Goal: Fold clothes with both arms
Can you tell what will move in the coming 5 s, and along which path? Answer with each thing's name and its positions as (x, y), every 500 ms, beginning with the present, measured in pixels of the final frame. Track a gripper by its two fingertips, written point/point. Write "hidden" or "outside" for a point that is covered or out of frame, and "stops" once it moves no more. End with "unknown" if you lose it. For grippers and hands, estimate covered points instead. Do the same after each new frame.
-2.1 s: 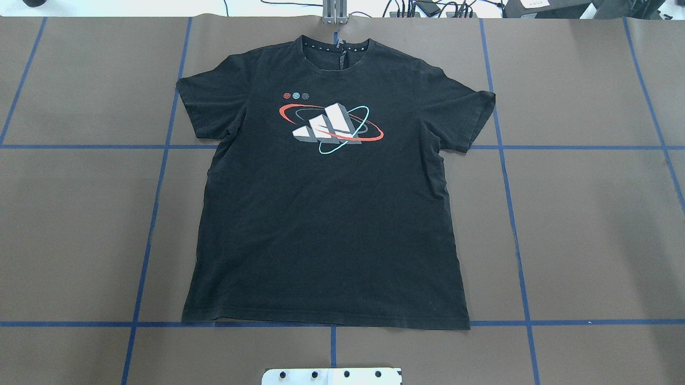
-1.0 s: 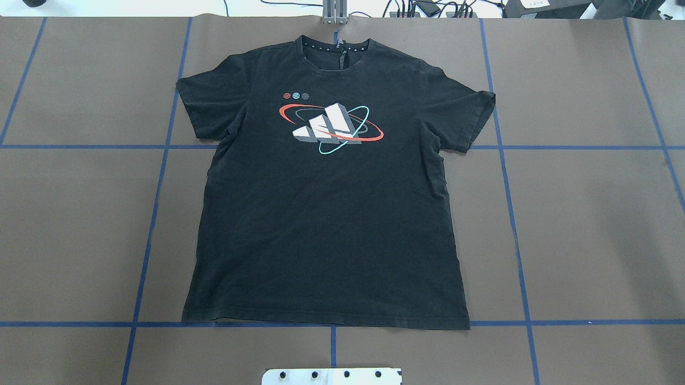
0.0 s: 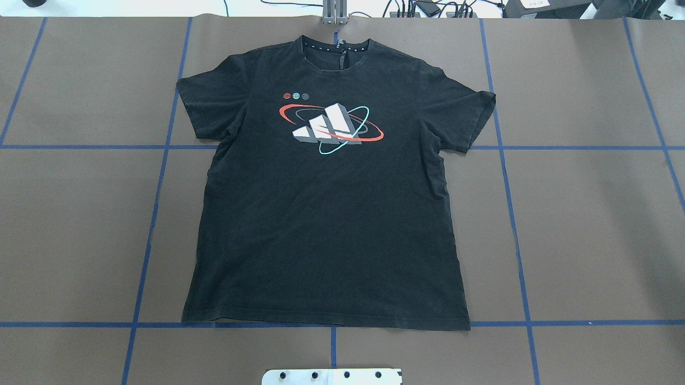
robot's left gripper: outside outside outside/(22, 64) outside/(31, 68) stops
robot's right gripper: outside (671, 88)/outside (554, 85)/(590, 82) (488, 89)/(519, 92) (478, 95)/(505, 98) (476, 100)/(491, 100) (483, 97)/(483, 97) (472, 82)/(472, 82) (424, 68)/(424, 68) (383, 67)/(383, 67) (367, 74)/(369, 74)

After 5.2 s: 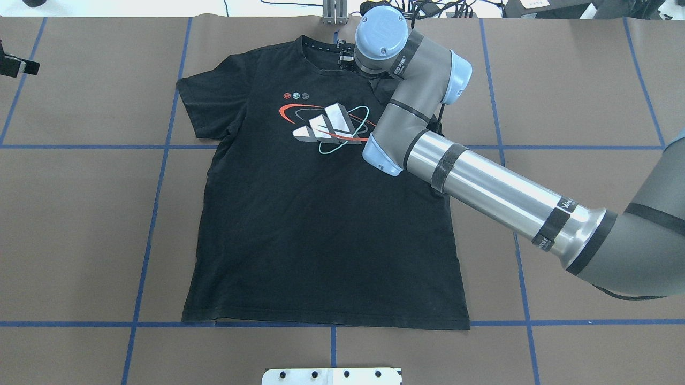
robot's left gripper: (2, 44)/(37, 66) (37, 25)/(75, 38) (112, 39)/(149, 40) (148, 61)/(182, 62) (163, 74)/(192, 75) (171, 79)/(194, 80) (174, 81)/(192, 82) (180, 81)/(188, 82) (188, 75)/(188, 75) (207, 63)/(208, 63) (259, 66)/(259, 66)
robot's right gripper: (360, 71)/(371, 73) (352, 50)/(387, 59) (420, 69)/(458, 72) (486, 89)/(525, 88) (497, 92)/(536, 90) stops

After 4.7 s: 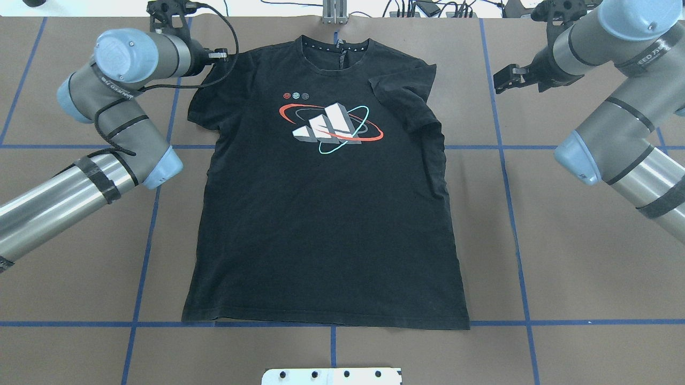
robot's left gripper: (221, 58)/(222, 58) (278, 78)/(278, 78) (300, 85)/(300, 85) (295, 79)/(297, 79) (282, 76)/(315, 75) (243, 106)/(282, 109) (197, 165)/(235, 169) (190, 240)/(229, 242) (185, 290)/(224, 292) (178, 300)/(215, 302) (183, 312)/(213, 314)
robot's right gripper: (498, 90)/(537, 88) (498, 90)/(538, 88) (498, 90)/(537, 88) (497, 89)/(536, 87) (492, 88)/(532, 90) (476, 134)/(517, 140) (474, 218)/(516, 223) (472, 264)/(515, 269) (469, 270)/(513, 275) stops

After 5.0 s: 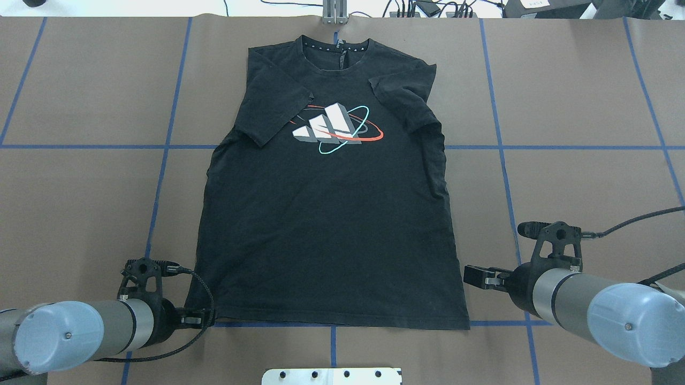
robot's left gripper: (182, 311)/(214, 313) (181, 315)/(207, 317) (183, 316)/(204, 317) (187, 316)/(201, 317) (196, 315)/(197, 315) (198, 315)/(199, 315) (200, 308)/(202, 308) stops
robot's right gripper: (469, 270)/(512, 275) (469, 270)/(512, 275) (469, 270)/(513, 275) (469, 270)/(513, 275) (469, 272)/(513, 276) (465, 282)/(508, 288) (458, 296)/(500, 303) (454, 313)/(489, 321) (452, 319)/(476, 325) (453, 319)/(472, 324) (461, 320)/(462, 321)

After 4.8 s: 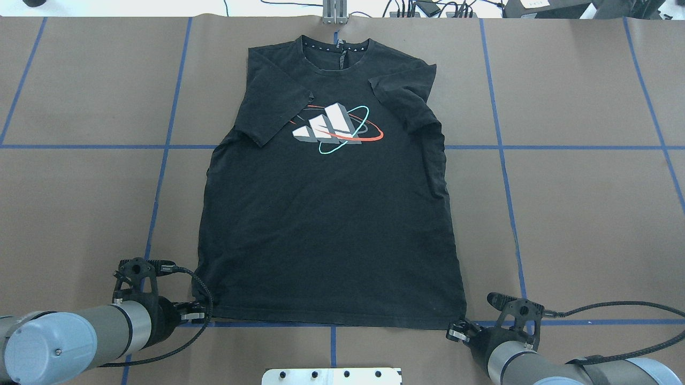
black printed T-shirt: (330, 192) (330, 192) (330, 191) (327, 201) (325, 261) (331, 258) (338, 246) (333, 219) (333, 207) (333, 199) (334, 192)
robot's left gripper: (201, 305)/(202, 305) (202, 304)/(203, 304) (195, 299)/(196, 299) (164, 293)/(165, 294) (123, 358)/(125, 358) (130, 379)/(131, 379) (190, 279)/(191, 279) (196, 199)/(197, 199) (194, 150)/(196, 150) (220, 123)/(221, 123) (226, 112)/(227, 112)
robot's right gripper: (458, 320)/(464, 321) (459, 319)/(460, 320) (459, 304)/(461, 305) (473, 310)/(474, 310) outside outside (489, 326)/(490, 327) (473, 256)/(474, 257) (468, 206)/(469, 207) (460, 163)/(462, 164) (460, 120)/(461, 121)

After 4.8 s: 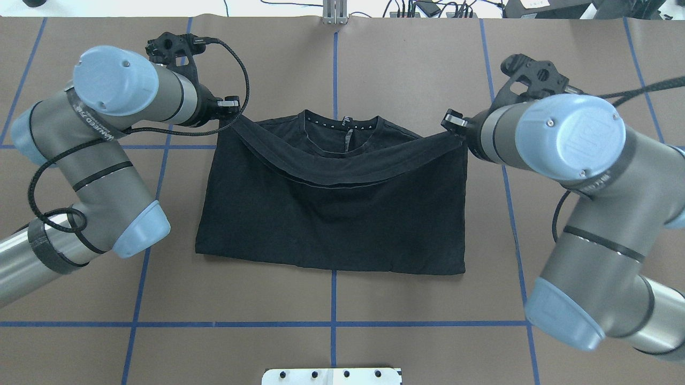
robot's left gripper: (225, 115)/(226, 115) (229, 104)/(231, 104) (230, 103)/(231, 103) (225, 109)/(226, 109) (215, 98)/(231, 102) (187, 101)/(221, 111) (156, 156)/(189, 169) (177, 219)/(209, 228) (194, 236)/(222, 243) (196, 238)/(222, 244) (201, 238)/(223, 243)
robot's right gripper: (462, 135)/(464, 136) (461, 98)/(462, 98) (458, 97)/(459, 98) (461, 110)/(462, 111) (451, 113)/(466, 118) (443, 109)/(482, 117) (448, 115)/(489, 123) stops

